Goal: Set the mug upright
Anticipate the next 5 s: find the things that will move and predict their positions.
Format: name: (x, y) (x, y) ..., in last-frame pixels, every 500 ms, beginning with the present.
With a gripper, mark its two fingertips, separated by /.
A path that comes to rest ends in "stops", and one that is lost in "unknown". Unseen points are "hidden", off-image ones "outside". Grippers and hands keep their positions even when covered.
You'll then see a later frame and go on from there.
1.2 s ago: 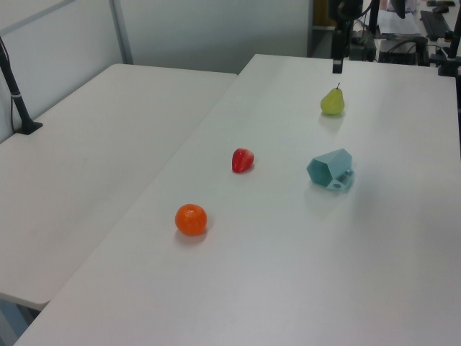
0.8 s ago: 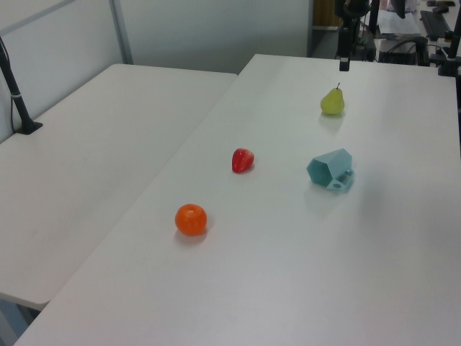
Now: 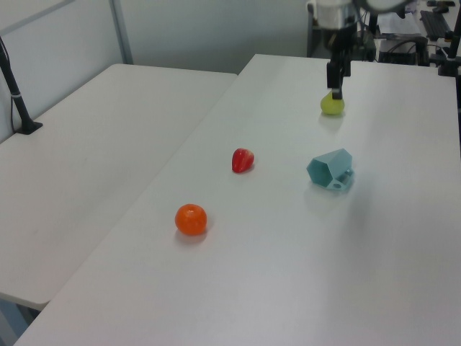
teal hexagonal mug: (331, 169) (331, 169) (331, 169) (331, 169) (332, 168) (333, 162) (327, 154) (302, 155) (295, 160) (292, 165) (292, 165)
black robot gripper: (337, 99)/(331, 87) (325, 138)/(317, 131) (316, 166)/(306, 159) (320, 172)/(308, 164) (328, 175)/(318, 167) (327, 166)/(322, 160) (321, 154)/(316, 150) (299, 150)/(296, 145) (292, 152)/(290, 145) (296, 146)/(295, 135) (305, 128)/(305, 118)

